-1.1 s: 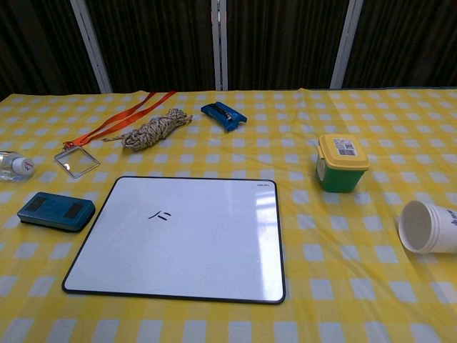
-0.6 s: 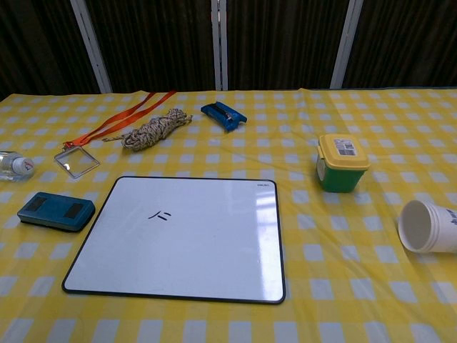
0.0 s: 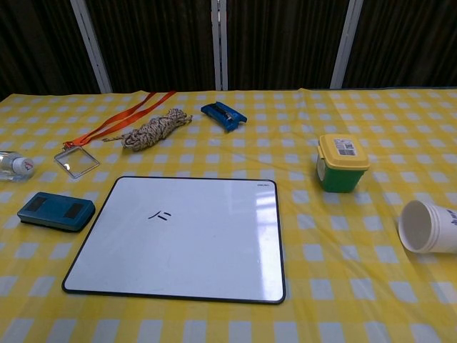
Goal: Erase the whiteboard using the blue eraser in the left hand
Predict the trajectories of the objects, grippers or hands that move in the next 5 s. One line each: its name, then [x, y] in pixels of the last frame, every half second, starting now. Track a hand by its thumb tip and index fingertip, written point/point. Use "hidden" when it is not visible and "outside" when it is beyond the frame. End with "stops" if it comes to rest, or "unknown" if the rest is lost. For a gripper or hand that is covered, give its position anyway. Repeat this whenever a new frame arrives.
blue whiteboard eraser: [56, 212] [56, 212] [56, 212] [59, 210] [77, 196] [121, 179] [182, 197] [181, 201] [171, 200] [193, 212] [173, 202]
left robot hand: outside [0, 212]/[44, 169] [36, 227]/[75, 186] [57, 230]/[87, 196] [83, 211]/[102, 182] [127, 196]/[142, 165] [189, 214]/[204, 182] [190, 217]/[204, 187] [180, 216]/[193, 186] [201, 229]/[216, 197] [181, 219]/[195, 188]

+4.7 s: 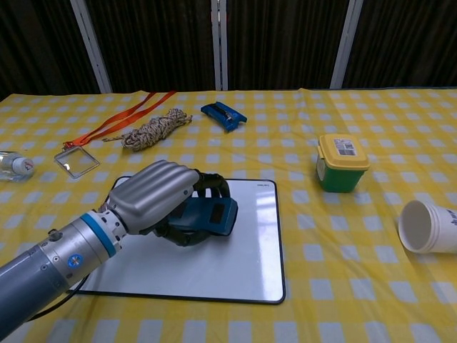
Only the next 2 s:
blue whiteboard eraser: [202, 216] [153, 192] [66, 152] [46, 178] [30, 198]
left robot hand: [210, 234]/[226, 201] [161, 209]/[175, 179] [73, 169]/[86, 135] [53, 194]/[67, 161] [38, 215]/[53, 182]

